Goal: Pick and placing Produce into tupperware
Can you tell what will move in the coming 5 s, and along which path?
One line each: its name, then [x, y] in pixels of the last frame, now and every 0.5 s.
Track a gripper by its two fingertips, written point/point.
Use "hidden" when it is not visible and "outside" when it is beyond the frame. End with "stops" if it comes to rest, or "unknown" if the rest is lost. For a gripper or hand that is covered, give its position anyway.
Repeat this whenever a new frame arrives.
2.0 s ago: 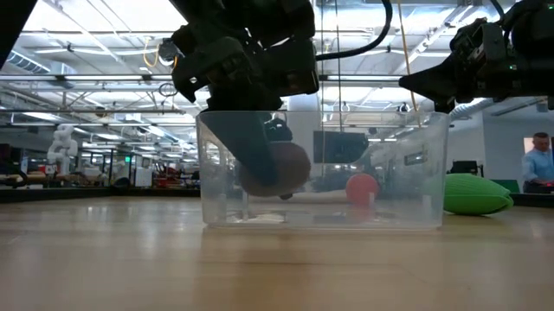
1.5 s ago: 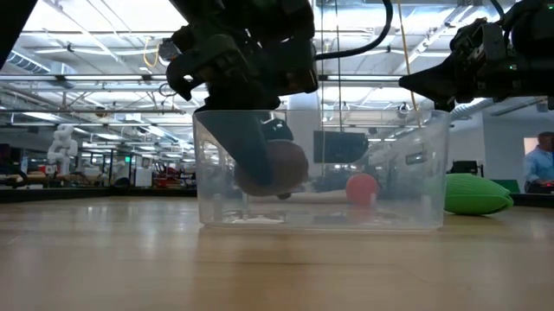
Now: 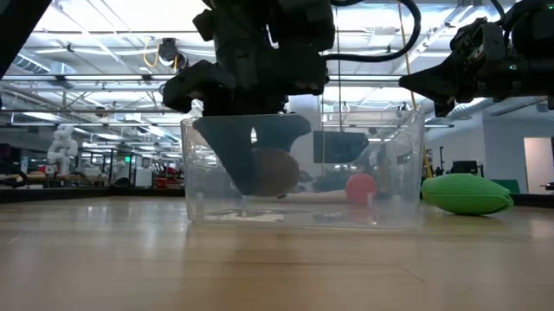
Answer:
brown potato: [266, 172] [266, 178] [265, 182] [260, 183] [262, 186] [263, 176] [264, 166] [260, 172] [253, 181] [245, 186] [239, 187]
robot's left gripper: [278, 195]/[248, 194] [277, 204]/[244, 201] [279, 206]/[245, 204] [272, 208]/[235, 202] [280, 203]/[245, 199] [298, 164]/[266, 155] [286, 165]/[252, 154] [276, 187]/[242, 179] [275, 192]/[241, 185] [276, 196]/[238, 189] [278, 194]/[243, 189]

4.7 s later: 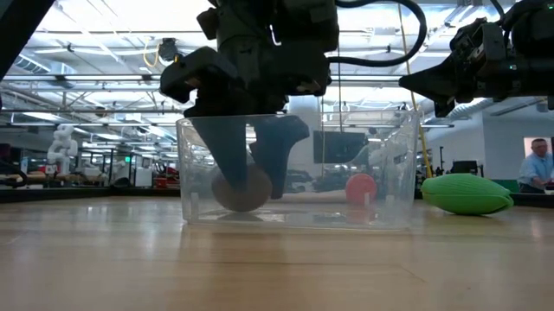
robot's left gripper: [276, 196]/[239, 189] [290, 171]/[258, 165] [319, 107]/[304, 102] [302, 108]/[302, 108] [281, 8]/[281, 8] outside outside outside outside outside outside

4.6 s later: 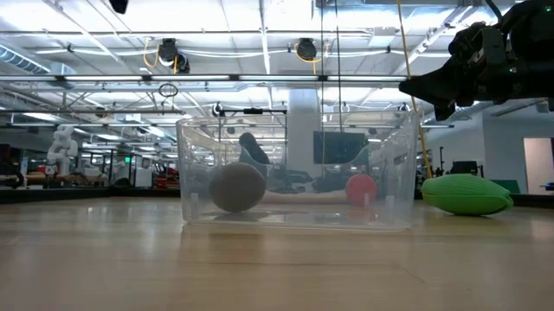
robot's left gripper: outside [167, 6]/[167, 6] [155, 43]/[155, 43] [156, 83]/[156, 83] [156, 87]/[155, 86] [156, 90]/[154, 89] [156, 91]/[154, 90] [154, 98]/[152, 97] [153, 100]/[152, 99] [152, 104]/[150, 103] [152, 104]/[150, 104]
robot's right gripper: [401, 89]/[401, 89] [401, 93]/[401, 93] [401, 93]/[401, 93] [401, 90]/[401, 90] [394, 83]/[393, 92] [386, 89]/[388, 99] [367, 110]/[368, 116] [362, 139]/[353, 141] [372, 163]/[354, 166] [368, 164]/[344, 164] [371, 182]/[347, 179]

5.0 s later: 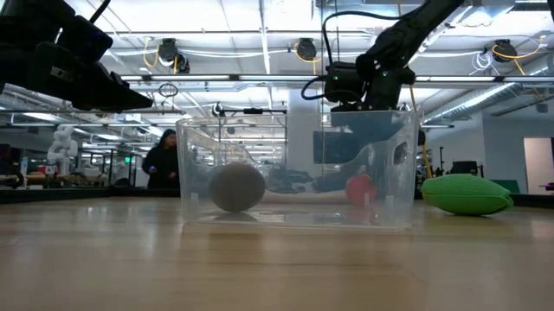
red tomato: [361, 189] [361, 189] [361, 189] [359, 185] [349, 153] [336, 67] [345, 2] hidden [421, 0] [411, 35] [415, 46]
robot's right gripper: [371, 182]/[347, 179] [370, 191]/[348, 186] [365, 189]/[346, 185] [362, 189]/[350, 186] [346, 153]/[337, 152] [328, 59]/[323, 64] outside outside outside [408, 17]/[402, 32] [413, 29]/[406, 45]

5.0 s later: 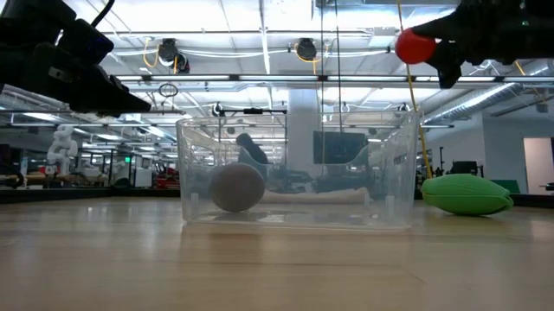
red tomato: [415, 46] [415, 66] [416, 72] [417, 68] [411, 58] [405, 47] [399, 37] [381, 35] [368, 39] [351, 42] [339, 55]
robot's right gripper: [413, 29]/[406, 45] [412, 50]/[406, 65] [415, 56]/[407, 71] [415, 55]/[408, 70] [428, 35]/[414, 51] [416, 37]/[403, 52] [399, 20]/[386, 37] [380, 16]/[368, 33] [365, 21]/[355, 38] [346, 25]/[338, 44] [331, 36]/[324, 55]

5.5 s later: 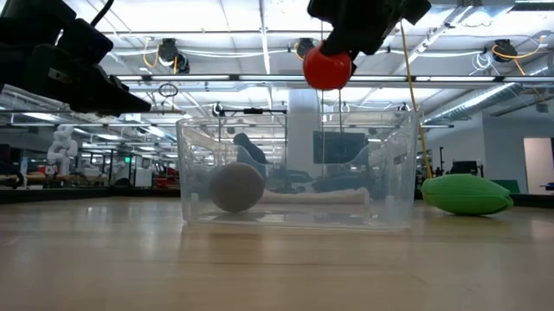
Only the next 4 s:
red tomato: [327, 67] [324, 109] [322, 142] [324, 159] [325, 177] [325, 182] stops
robot's right gripper: [320, 54]/[312, 73] [317, 101]/[307, 116] [318, 142]/[304, 148] [321, 142]/[299, 145] [329, 179]/[304, 178] [333, 184]/[306, 183] [331, 186]/[302, 184] [340, 187]/[302, 186] [339, 186]/[298, 184]

